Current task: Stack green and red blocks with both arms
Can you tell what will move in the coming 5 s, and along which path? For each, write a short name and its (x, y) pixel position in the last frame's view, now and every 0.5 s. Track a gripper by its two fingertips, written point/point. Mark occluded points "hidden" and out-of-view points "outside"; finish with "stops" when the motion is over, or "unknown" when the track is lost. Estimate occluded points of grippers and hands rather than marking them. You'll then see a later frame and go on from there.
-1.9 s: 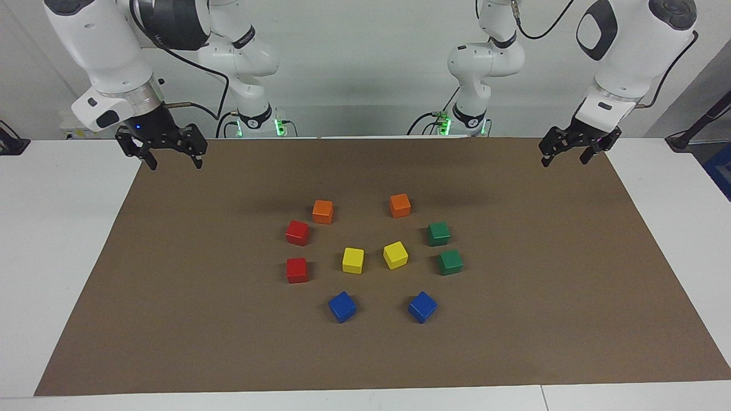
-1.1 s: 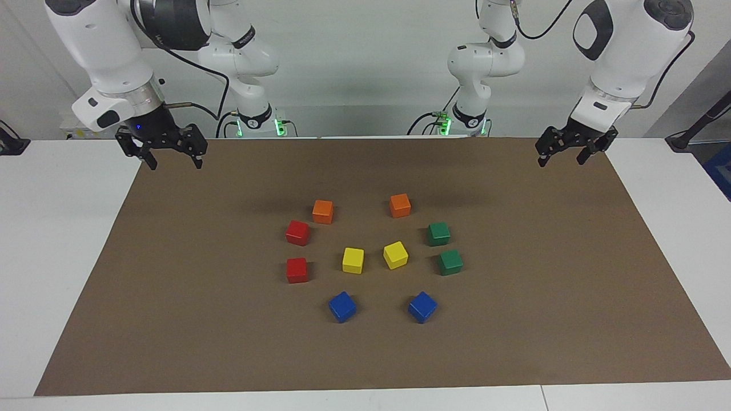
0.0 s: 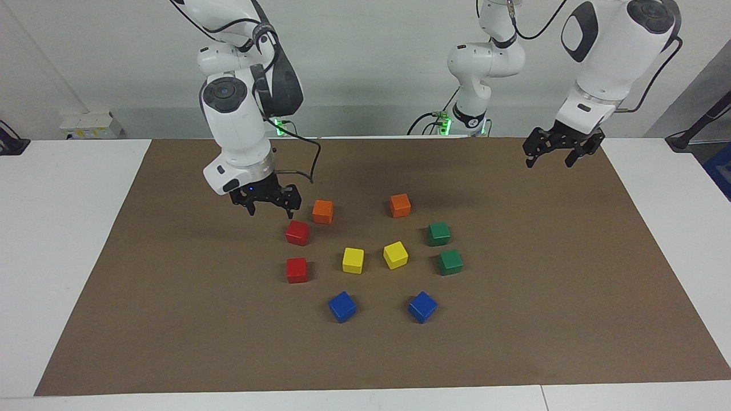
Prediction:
red block: (297, 233) (297, 233) (297, 233) (297, 233) (297, 233) (297, 234) (295, 234) (235, 244) (209, 250) (204, 254) (204, 254)
green block: (439, 234) (439, 234) (439, 234) (439, 234) (439, 234) (439, 234) (437, 233) (465, 224) (544, 210) (558, 211) (547, 214)
robot's left gripper: (533, 164)/(569, 163) (461, 191)/(494, 190) (424, 221)/(455, 219) (418, 230)/(448, 228) (419, 233)/(448, 231) (420, 239)/(448, 237) (426, 239)/(442, 238) (449, 231)/(466, 229) (541, 212)/(559, 211) (542, 216)/(559, 216) (536, 218)/(553, 217)
robot's right gripper: (254, 212)/(289, 215) (262, 219)/(294, 225) (271, 225)/(302, 233) (281, 231)/(311, 239) (282, 233)/(310, 240) (281, 231)/(310, 239) (284, 236)/(301, 239) (215, 248)/(235, 247) (195, 254)/(215, 251) stops

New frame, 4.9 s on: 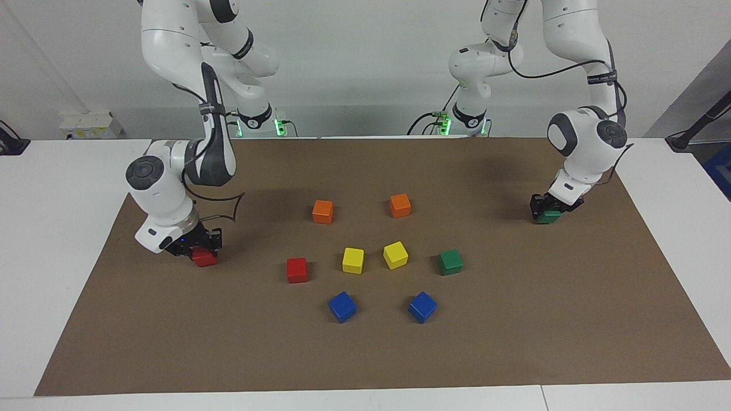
red block: (297, 271) (297, 271) (297, 271) (297, 271) (297, 271) (297, 271) (297, 271) (297, 271) (297, 271) (289, 264) (247, 251)
green block: (450, 263) (450, 263) (450, 263) (450, 263) (450, 263) (450, 263) (450, 263) (451, 263) (451, 262) (473, 249) (527, 220)
robot's left gripper: (537, 217)/(553, 216) (536, 219)/(552, 219) (533, 217)/(561, 219) (546, 215)/(578, 218) (489, 233)/(523, 231) (448, 263)/(479, 258) (438, 271)/(467, 266) (435, 271)/(460, 266) (441, 268)/(458, 265) (453, 261)/(471, 258) (519, 219)/(539, 216)
robot's right gripper: (194, 258)/(213, 255) (191, 257)/(211, 254) (188, 257)/(212, 253) (179, 254)/(213, 249) (190, 236)/(228, 233) (256, 245)/(292, 243) (271, 265)/(306, 263) (276, 275)/(310, 273) (281, 274)/(313, 272) (284, 268)/(303, 267) (247, 249)/(268, 248)

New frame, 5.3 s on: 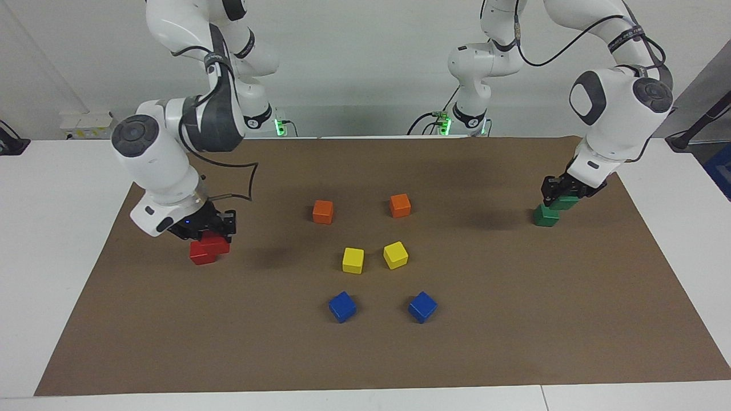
red block: (215, 242) (192, 222) (187, 234) (186, 242) (191, 242) stops
robot's left gripper: (548, 203)/(568, 203) (552, 207)/(570, 207) (545, 208)/(563, 209) (545, 210)/(563, 211) (545, 211)/(563, 213) (545, 211)/(563, 213) (539, 210)/(569, 213) (560, 204)/(594, 207) (579, 187)/(615, 188) (586, 164)/(622, 163) (573, 161)/(610, 161)
robot's right gripper: (205, 242)/(227, 239) (182, 222)/(203, 219) (180, 235)/(201, 232) (177, 244)/(197, 241) (183, 244)/(203, 240) stops

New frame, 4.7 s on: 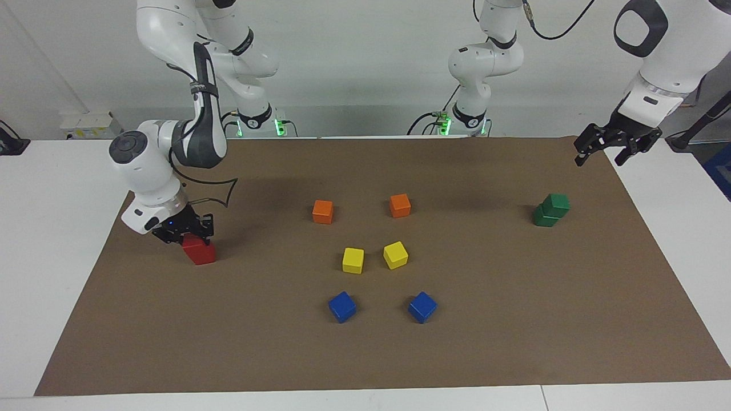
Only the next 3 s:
robot's left gripper: (582, 162)/(619, 161) (573, 160)/(610, 159) (570, 156)/(607, 156) stops
robot's right gripper: (186, 247)/(206, 244) (186, 247)/(206, 244) (176, 247)/(210, 241) (175, 245)/(210, 239) (172, 205)/(210, 200) (172, 152)/(213, 147) (173, 162)/(214, 157)

